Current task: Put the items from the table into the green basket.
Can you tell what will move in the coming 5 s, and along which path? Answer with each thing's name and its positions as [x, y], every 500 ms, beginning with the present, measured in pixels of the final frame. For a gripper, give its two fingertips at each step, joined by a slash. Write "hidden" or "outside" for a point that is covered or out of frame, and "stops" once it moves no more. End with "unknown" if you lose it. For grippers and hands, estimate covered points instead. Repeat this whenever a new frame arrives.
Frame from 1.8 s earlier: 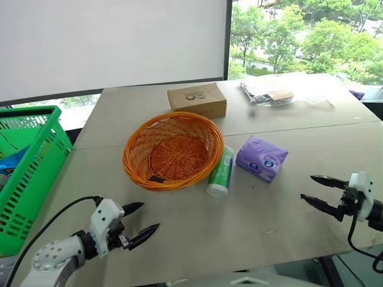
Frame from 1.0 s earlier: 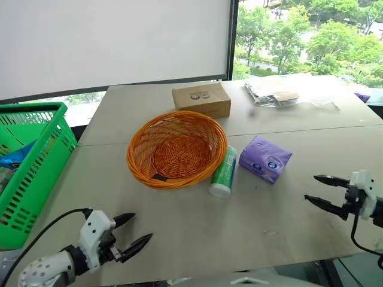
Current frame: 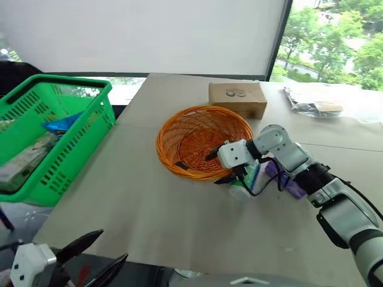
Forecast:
orange wicker basket: [205, 143] [196, 105] [217, 64] [256, 74] [295, 83] [312, 88] [311, 90] [310, 90] [310, 87] stops
purple tissue pack: [290, 178] [303, 182] [306, 182] [290, 173] [275, 163] [270, 161] [270, 160] [251, 138] [209, 101] [200, 94] [197, 87]
green and blue canister: [246, 176] [253, 175] [254, 174] [241, 172] [227, 170] [223, 169] stops
left gripper: [105, 230]/[128, 254] [108, 212]/[131, 235] [116, 195]/[136, 217] [124, 187]/[143, 210] [133, 179]/[150, 202] [138, 174]/[153, 199] [140, 164]/[153, 194] [152, 140]/[164, 167] [173, 106]/[185, 121] [176, 102]/[185, 113] [175, 102]/[183, 109]
right gripper: [205, 159]/[214, 182] [201, 136]/[204, 152] [214, 110]/[212, 123] [241, 125]/[236, 144] [269, 141]/[260, 164] [275, 153]/[266, 174] [276, 159]/[269, 172] [261, 140]/[255, 147] [230, 105]/[221, 110] [227, 100]/[219, 105] [230, 96]/[224, 99]

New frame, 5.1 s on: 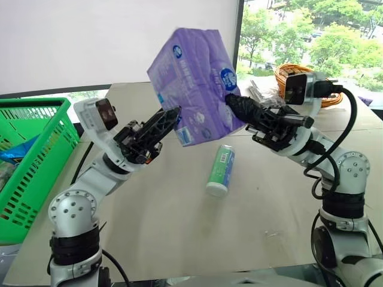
orange wicker basket: [308, 87] [308, 87] [308, 87] [328, 94] [332, 94] [336, 94] [287, 83] [273, 82] [272, 82] [272, 82] [283, 77]
purple tissue pack: [198, 87] [204, 91] [36, 72] hidden [15, 170] [24, 166] hidden hidden hidden hidden hidden
green and blue canister: [221, 170] [221, 170] [221, 170] [232, 172] [234, 172] [237, 170] [210, 170] [198, 177] [194, 180] [190, 175] [102, 116]
left gripper: [174, 100]/[181, 107] [181, 105]/[188, 108] outside outside outside [180, 120]/[200, 129] [211, 148]/[229, 152] [192, 160]/[212, 165] [185, 170]/[204, 172] [181, 166]/[200, 168] [93, 111]/[112, 112]
right gripper: [231, 94]/[225, 98] [232, 99]/[227, 102] [246, 127]/[244, 146] [240, 122]/[239, 145] [245, 127]/[240, 149] [251, 143]/[245, 163] [301, 171]/[290, 189] [302, 173]/[290, 191] [296, 170]/[286, 188] [292, 162]/[282, 181] [257, 132]/[250, 153]

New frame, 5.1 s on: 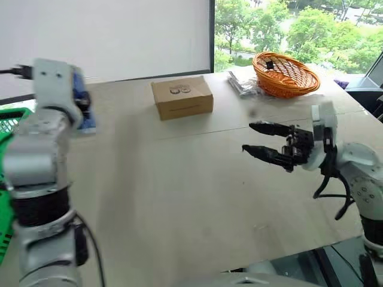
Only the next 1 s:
orange wicker basket: [285, 75] [321, 85] [332, 93]
purple tissue pack: hidden [6, 169] [21, 159]
green and blue canister: [81, 102] hidden [8, 176]
right gripper: [248, 124]/[242, 146] [233, 100]/[232, 126] [235, 105]/[231, 129]

